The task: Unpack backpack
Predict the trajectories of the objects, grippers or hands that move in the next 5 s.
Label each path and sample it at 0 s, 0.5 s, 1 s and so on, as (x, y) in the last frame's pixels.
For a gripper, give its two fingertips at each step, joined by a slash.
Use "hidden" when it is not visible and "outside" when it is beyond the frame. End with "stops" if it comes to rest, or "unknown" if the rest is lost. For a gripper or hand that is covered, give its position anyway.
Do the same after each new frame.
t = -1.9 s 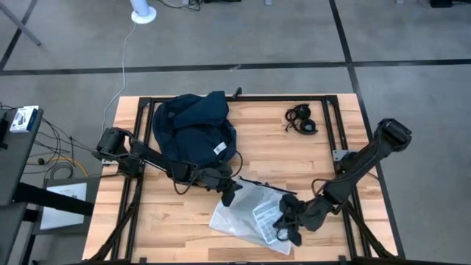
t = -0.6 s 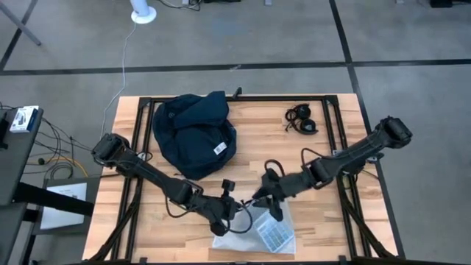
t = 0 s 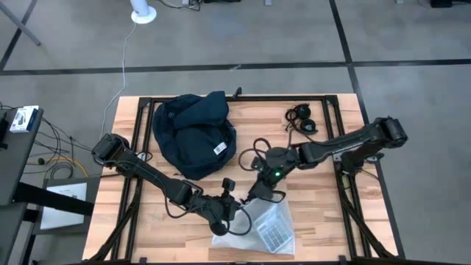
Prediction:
left gripper: (241, 208)/(241, 205) (240, 210)/(239, 207) (238, 209)/(238, 206) (238, 210)/(237, 207) (238, 210)/(238, 207) (247, 214)/(247, 211) stops
right gripper: (245, 203)/(243, 200) (239, 205)/(237, 202) (238, 209)/(236, 205) (238, 215)/(236, 211) (250, 223)/(249, 220) (249, 219)/(251, 213) (252, 220)/(255, 206) (249, 216)/(253, 203) (249, 214)/(251, 206) (249, 214)/(250, 211) (248, 217)/(249, 213)

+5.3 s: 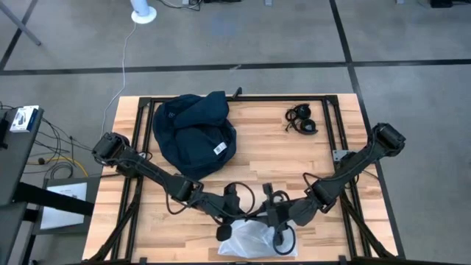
left gripper: (247, 217)/(247, 214) (249, 217)/(249, 214) (251, 217)/(250, 214) (253, 217)/(252, 214) (254, 216)/(254, 213) (254, 218)/(253, 215) (262, 210)/(261, 207) (265, 206)/(264, 203) (266, 203)/(265, 200) stops
right gripper: (248, 219)/(249, 213) (248, 219)/(249, 215) (248, 220)/(249, 215) (248, 220)/(249, 215) (248, 222)/(251, 213) (265, 231)/(261, 218) (256, 221)/(259, 209) (254, 214)/(258, 205) (256, 210)/(260, 204) stops

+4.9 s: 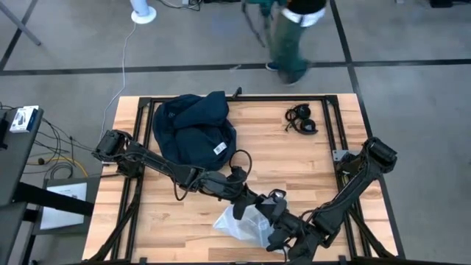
left gripper: (266, 201)/(266, 198) (267, 200)/(266, 197) (267, 200)/(266, 197) (267, 197)/(266, 194) (266, 194)/(265, 191) (266, 189)/(265, 186) (265, 187)/(264, 184) (263, 191)/(263, 188) (263, 195)/(262, 192) stops
right gripper: (255, 206)/(259, 202) (256, 206)/(259, 202) (257, 205)/(259, 203) (256, 206)/(258, 204) (255, 207)/(256, 204) (258, 212)/(259, 208) (265, 217)/(265, 212) (263, 206)/(266, 199) (257, 199)/(262, 191) (254, 201)/(260, 195) (253, 203)/(259, 199)

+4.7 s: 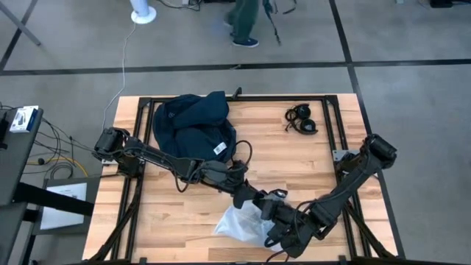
translucent zipper pouch with calculator: (255, 223) (255, 223) (254, 220) (251, 217) (247, 215) (243, 213) (251, 203) (268, 199) (290, 201) (285, 198) (266, 211)
left gripper: (263, 197)/(263, 194) (263, 198)/(263, 195) (263, 195)/(262, 192) (260, 194)/(259, 191) (256, 194)/(255, 191) (252, 194)/(251, 191) (242, 184)/(241, 181) (236, 181)/(235, 178) (231, 182)/(229, 179) (232, 183)/(231, 181) (245, 194)/(244, 191)
right gripper: (252, 202)/(260, 197) (253, 204)/(258, 201) (255, 207)/(257, 204) (262, 206)/(263, 202) (271, 202)/(273, 199) (280, 198)/(282, 195) (295, 199)/(296, 196) (305, 201)/(306, 198) (313, 204)/(314, 201) (309, 206)/(310, 201) (296, 215)/(297, 207)

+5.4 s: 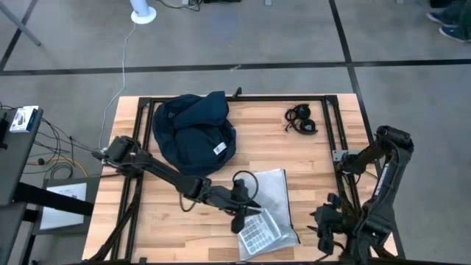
translucent zipper pouch with calculator: (264, 213) (264, 213) (264, 213) (264, 213) (266, 212) (268, 212) (271, 211) (273, 211) (275, 211) (275, 211) (275, 202)
left gripper: (262, 213)/(261, 206) (252, 223)/(252, 218) (247, 231)/(247, 226) (247, 234)/(247, 230) (245, 230)/(245, 226) (242, 227)/(242, 222) (239, 223)/(239, 219) (234, 219)/(233, 215) (228, 215)/(228, 212) (222, 212)/(222, 209) (224, 214)/(223, 211)
right gripper: (307, 226)/(310, 214) (301, 211)/(304, 202) (289, 196)/(293, 189) (269, 180)/(276, 175) (278, 198)/(283, 194) (286, 217)/(290, 213) (291, 232)/(294, 229) (280, 239)/(283, 235) (269, 245)/(272, 241) (263, 240)/(266, 237) (266, 233)/(268, 229)

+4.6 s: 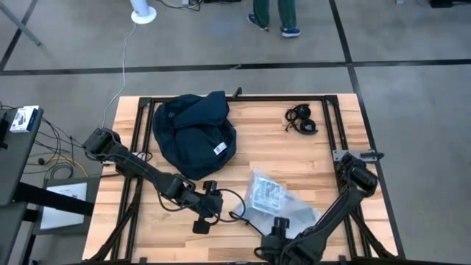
translucent zipper pouch with calculator: (275, 211) (274, 200) (273, 191) (268, 196) (255, 197) (249, 184) (252, 189) (264, 202) stops
left gripper: (222, 211)/(221, 208) (224, 214)/(224, 211) (227, 217)/(226, 214) (231, 223)/(230, 220) (235, 220)/(230, 208) (236, 224)/(221, 206) (224, 210)/(223, 200) (228, 201)/(226, 196) (234, 207)/(230, 201) (238, 202)/(232, 195) (238, 195)/(234, 190)
right gripper: (263, 239)/(265, 236) (266, 233)/(268, 228) (268, 225)/(270, 220) (255, 215)/(258, 212) (236, 189)/(240, 190) (230, 177)/(234, 178) (232, 183)/(235, 184) (235, 195)/(237, 193) stops

